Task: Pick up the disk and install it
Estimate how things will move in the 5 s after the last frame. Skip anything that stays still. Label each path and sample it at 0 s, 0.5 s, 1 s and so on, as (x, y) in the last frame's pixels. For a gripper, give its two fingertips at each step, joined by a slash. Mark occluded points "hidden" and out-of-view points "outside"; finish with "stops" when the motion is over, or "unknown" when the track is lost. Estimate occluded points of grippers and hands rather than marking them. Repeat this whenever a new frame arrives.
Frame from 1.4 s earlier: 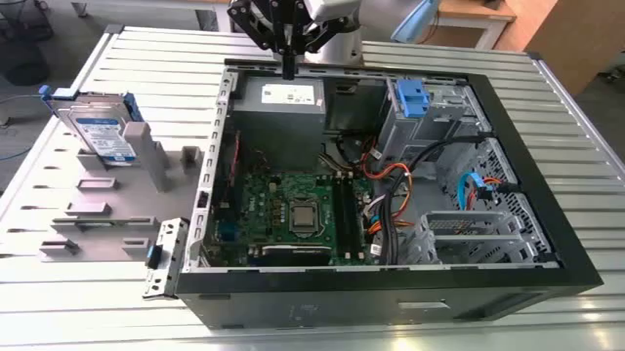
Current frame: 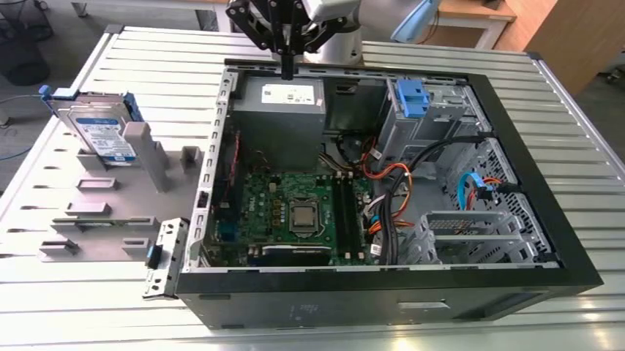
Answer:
gripper: (290, 77)/(289, 77) (285, 77)/(284, 77) (277, 77)/(277, 77) (269, 76)/(268, 76) (261, 75)/(261, 75) (254, 75)/(254, 75) (248, 74)/(247, 74) (241, 72)/(241, 72) (235, 70)/(234, 70) (225, 67)/(224, 67) (213, 66)/(212, 66)

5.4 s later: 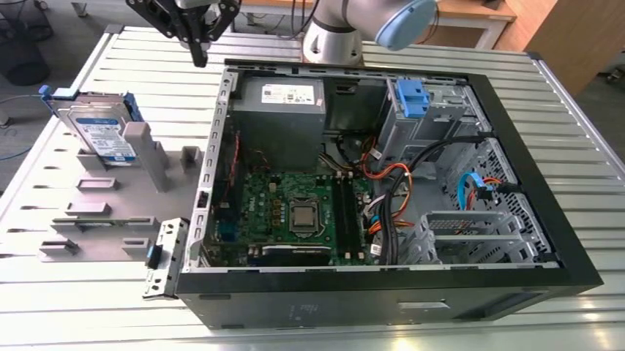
gripper: (204, 65)/(204, 65) (194, 65)/(194, 65) (185, 64)/(184, 64) (173, 64)/(173, 64) (160, 65)/(159, 65) (149, 65)/(148, 65) (138, 65)/(138, 65) (128, 66)/(127, 66) (118, 66)/(117, 66) (110, 67)/(110, 67) (105, 68)/(104, 68)

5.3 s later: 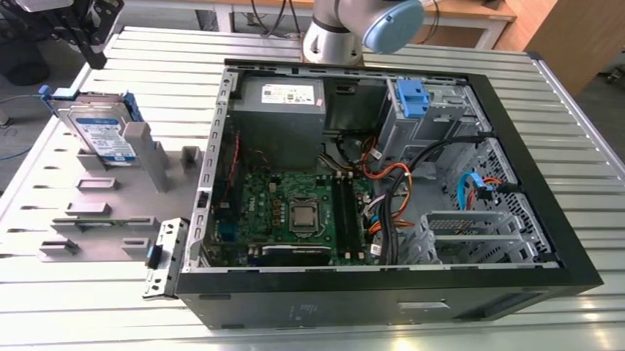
gripper: (104, 68)/(103, 68) (103, 68)/(103, 68) (100, 72)/(100, 72) (95, 78)/(95, 78) (91, 84)/(91, 84) (91, 86)/(90, 86) (89, 87)/(89, 87) (90, 92)/(90, 92) stops

